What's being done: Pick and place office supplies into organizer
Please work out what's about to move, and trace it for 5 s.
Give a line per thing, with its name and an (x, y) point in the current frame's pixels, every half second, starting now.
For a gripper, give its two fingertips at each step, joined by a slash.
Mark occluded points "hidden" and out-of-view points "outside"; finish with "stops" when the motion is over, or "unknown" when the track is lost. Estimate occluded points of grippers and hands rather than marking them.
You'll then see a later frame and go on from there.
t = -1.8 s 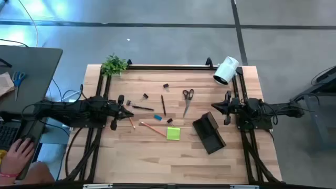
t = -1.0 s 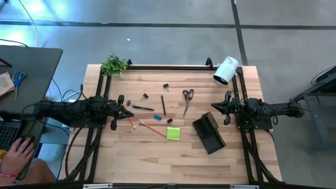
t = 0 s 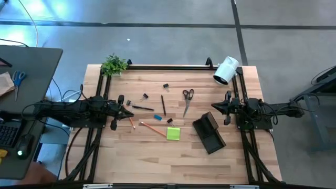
robot's left gripper: (134, 116)/(134, 116) (134, 116)/(134, 116) (134, 116)/(134, 116) (134, 116)/(134, 116) (134, 116)/(134, 116) (134, 112)/(134, 113) (131, 105)/(131, 106) (130, 98)/(130, 99) (152, 96)/(152, 97) (159, 96)/(159, 96) (157, 88)/(157, 89)
robot's right gripper: (211, 105)/(211, 105) (211, 105)/(211, 105) (211, 105)/(211, 105) (211, 105)/(211, 105) (211, 105)/(211, 105) (211, 105)/(211, 105) (213, 103)/(213, 103) (215, 95)/(215, 95) (206, 92)/(208, 89) (198, 86)/(201, 83) (193, 88)/(198, 86)

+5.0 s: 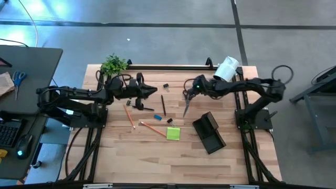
black-handled scissors: (187, 101) (188, 101) (188, 100) (191, 101) (195, 102) (199, 104) (204, 107) (207, 110) (208, 113) (209, 116) (209, 117)
robot's left gripper: (157, 88)/(157, 89) (158, 91)/(158, 92) (158, 92)/(158, 92) (158, 92)/(158, 92) (158, 93)/(158, 94) (158, 94)/(158, 95) (158, 95)/(158, 96) (158, 97)/(158, 98) (158, 102)/(158, 102) stops
robot's right gripper: (193, 88)/(198, 86) (192, 93)/(196, 91) (193, 91)/(195, 90) (193, 92)/(195, 91) (194, 92)/(194, 92) (195, 82)/(196, 82) (203, 88)/(203, 88) (206, 101)/(206, 101) (207, 106)/(208, 106) (206, 107)/(209, 104) (207, 110)/(211, 107)

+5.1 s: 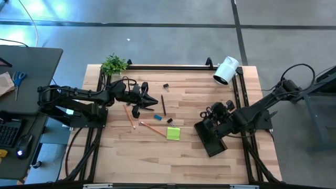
black pen: (163, 105) (163, 105) (163, 105) hidden hidden (164, 106) (166, 102) (177, 101) (199, 106) (204, 113) (209, 115)
robot's left gripper: (158, 102)/(158, 103) (154, 100)/(154, 101) (143, 94)/(143, 95) (142, 95)/(142, 96) stops
robot's right gripper: (207, 111)/(211, 108) (187, 111)/(190, 107) (171, 105)/(174, 101) (161, 105)/(164, 102) (162, 106)/(165, 103) (164, 104)/(165, 104) (166, 103)/(166, 102) (178, 100)/(178, 99) (200, 108)/(200, 108) (204, 115)/(205, 114) (209, 115)/(210, 114)

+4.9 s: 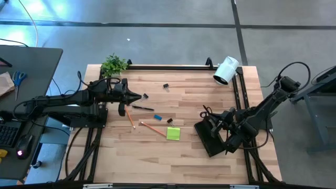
robot's left gripper: (142, 97)/(142, 97) (142, 97)/(142, 98) (142, 97)/(142, 97) (142, 96)/(142, 97) (142, 96)/(142, 96) (141, 96)/(141, 96) (136, 95)/(136, 96) (137, 95)/(137, 96) (137, 97)/(137, 98) (126, 97)/(126, 98) (125, 95)/(125, 96)
robot's right gripper: (209, 115)/(210, 114) (208, 116)/(210, 115) (213, 117)/(216, 115) (205, 112)/(207, 109) (186, 109)/(188, 106) (173, 108)/(174, 106) (167, 120)/(170, 113) (166, 121)/(171, 114) (167, 120)/(173, 114) (167, 121)/(173, 115) (166, 123)/(172, 118)

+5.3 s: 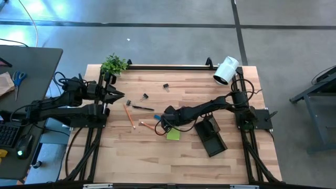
robot's right gripper: (169, 120)/(173, 117) (169, 119)/(173, 117) (177, 124)/(180, 121) (192, 129)/(195, 125) (200, 126)/(204, 122) (199, 126)/(204, 122) (186, 125)/(191, 120) (162, 117)/(166, 113) (156, 113)/(159, 109) (155, 118)/(158, 113) (158, 119)/(160, 114)

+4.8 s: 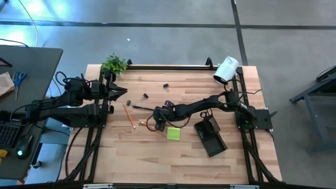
robot's right gripper: (157, 119)/(160, 113) (159, 120)/(160, 119) (161, 117)/(162, 116) (174, 120)/(174, 120) (162, 114)/(163, 111) (164, 117)/(165, 111) (165, 117)/(165, 113) (166, 118)/(166, 115) (173, 117)/(173, 115) (192, 126)/(192, 123) (198, 128)/(199, 126)

